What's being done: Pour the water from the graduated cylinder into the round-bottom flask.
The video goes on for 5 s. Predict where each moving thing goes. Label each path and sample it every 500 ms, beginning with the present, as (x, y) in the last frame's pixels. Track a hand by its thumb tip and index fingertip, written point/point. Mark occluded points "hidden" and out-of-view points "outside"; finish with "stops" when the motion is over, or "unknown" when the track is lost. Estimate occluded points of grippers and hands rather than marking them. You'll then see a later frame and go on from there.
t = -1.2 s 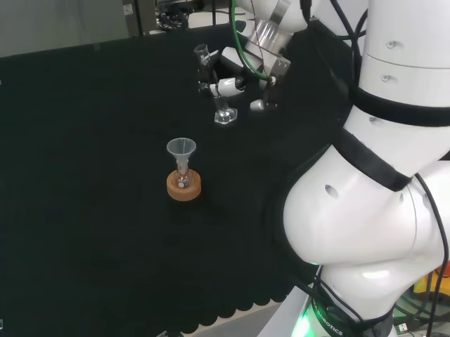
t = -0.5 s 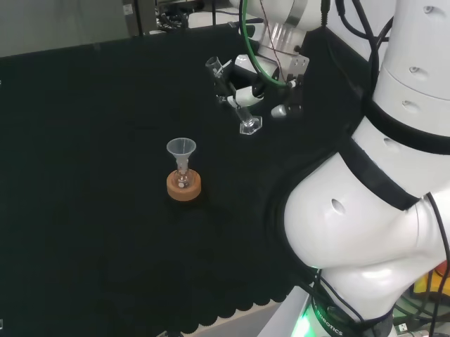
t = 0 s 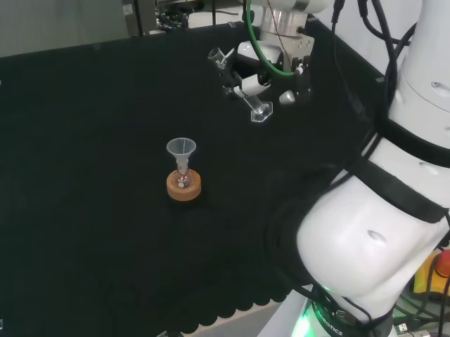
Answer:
clear graduated cylinder: (238, 84) (237, 103) (243, 116) (251, 123) (259, 129) (254, 133) (246, 137) (238, 141) (236, 140) (236, 137) (236, 134)
black and white robot hand: (230, 72)/(228, 91) (228, 91)/(227, 109) (232, 106)/(232, 124) (240, 114)/(241, 132) (247, 120)/(249, 138) (242, 125)/(245, 143) (234, 130)/(238, 147) (226, 135)/(230, 152) (224, 135)/(229, 151) (224, 133)/(229, 149) (224, 131)/(229, 147)

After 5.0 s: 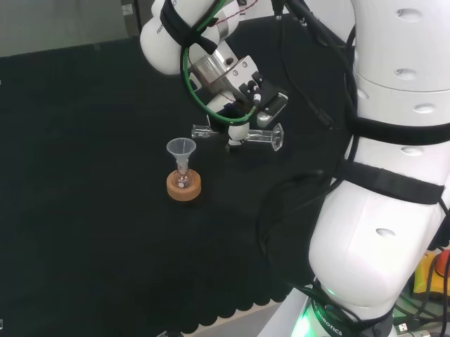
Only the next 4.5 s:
clear graduated cylinder: (236, 134) (236, 133) (233, 130) (233, 129) (233, 128) (232, 127) (231, 125) (230, 124) (222, 122) (222, 121)
black and white robot hand: (224, 131)/(229, 147) (223, 130)/(230, 148) (221, 128)/(228, 146) (220, 127)/(228, 146) (221, 127)/(228, 145) (220, 126)/(228, 144) (218, 125)/(227, 143) (217, 124)/(226, 142) (209, 123)/(218, 141) (209, 122)/(218, 140)

